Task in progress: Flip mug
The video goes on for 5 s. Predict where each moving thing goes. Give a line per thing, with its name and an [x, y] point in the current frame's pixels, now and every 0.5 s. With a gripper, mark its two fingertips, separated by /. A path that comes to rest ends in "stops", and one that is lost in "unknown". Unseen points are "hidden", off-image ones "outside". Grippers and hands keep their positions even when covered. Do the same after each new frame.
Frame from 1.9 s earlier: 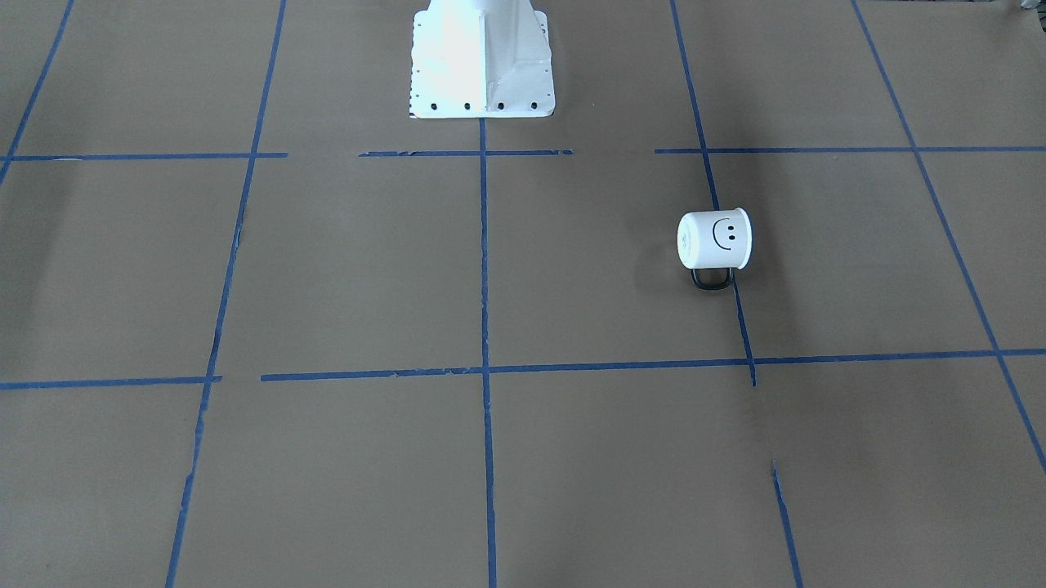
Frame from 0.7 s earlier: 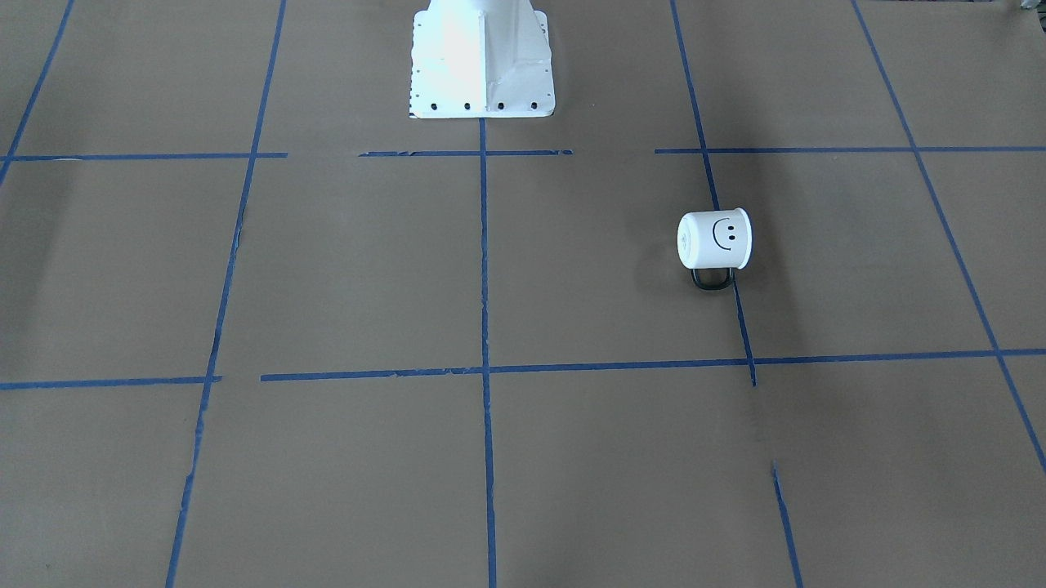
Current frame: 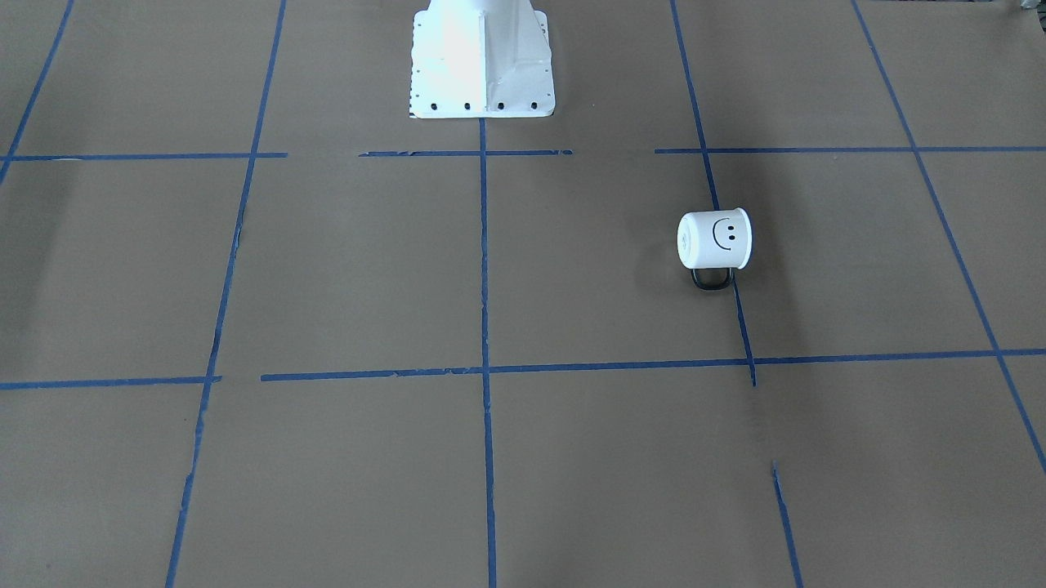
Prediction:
robot's left gripper: outside outside/[995, 238] [916, 243]/[886, 216] [826, 234]/[809, 203] [787, 239]/[776, 212] [753, 238]/[744, 217] [747, 239]/[739, 222] [743, 237]/[738, 226] [732, 235]/[727, 225] [725, 230]/[723, 226] [729, 203]/[728, 201]

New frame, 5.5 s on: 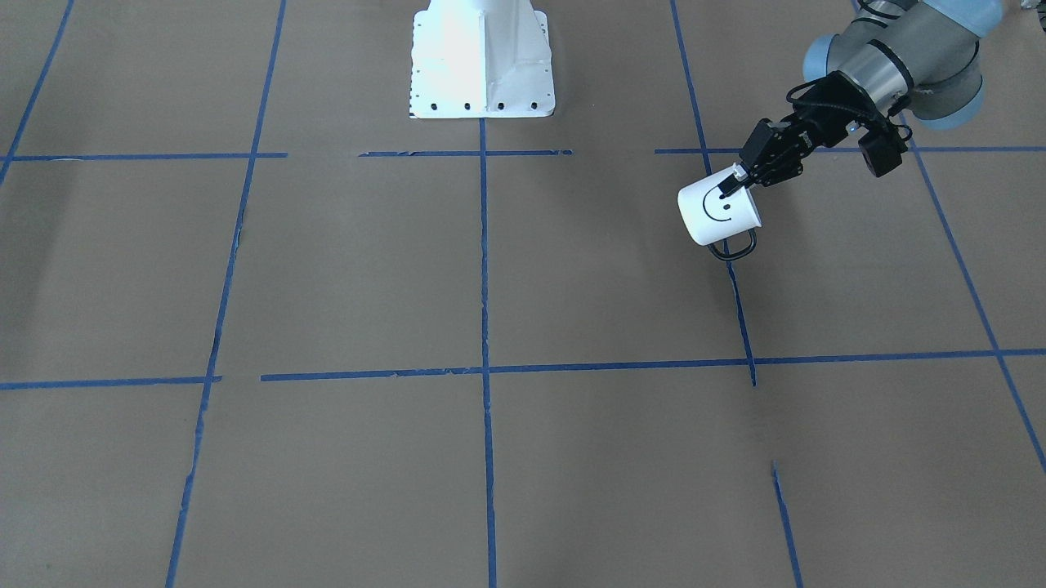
white smiley mug with black handle: [719, 209] [666, 231] [603, 234] [558, 232] [533, 235] [509, 238] [503, 238] [496, 237] stops
robot's left gripper: [723, 196]/[721, 194] [668, 219]/[664, 218] [576, 228]/[571, 229] [524, 237]/[519, 238] [493, 237]/[489, 238] [482, 244]/[477, 245] [476, 244]/[472, 245] [469, 241]/[464, 242] [475, 239]/[452, 243] [501, 218]/[441, 221] [582, 207]/[508, 203]

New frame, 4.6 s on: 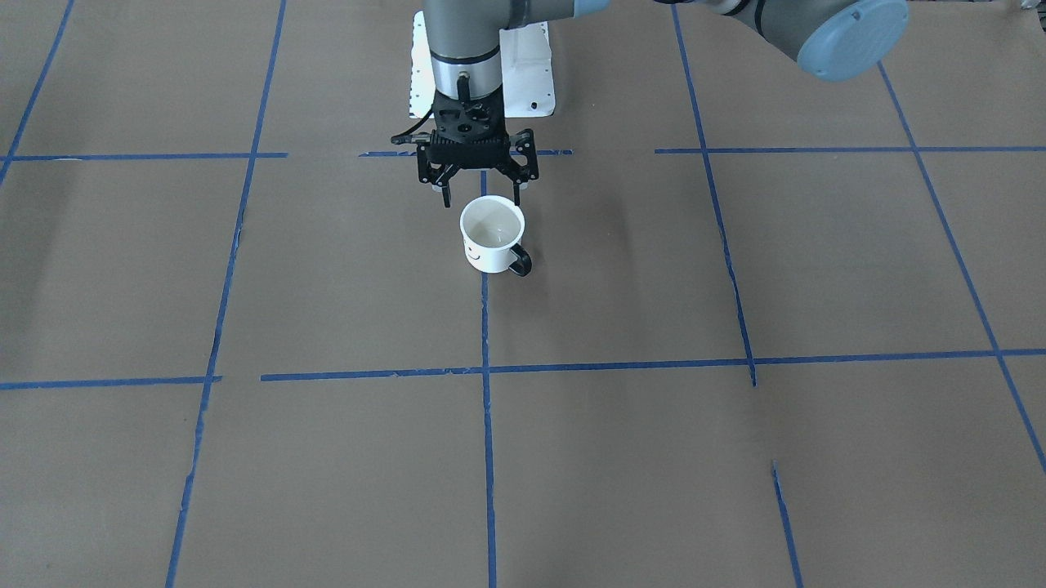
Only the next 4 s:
robot's left gripper: [513, 206]/[450, 207] [627, 221]/[549, 216] [904, 271]/[805, 259] outside/[1043, 241] outside outside outside stops

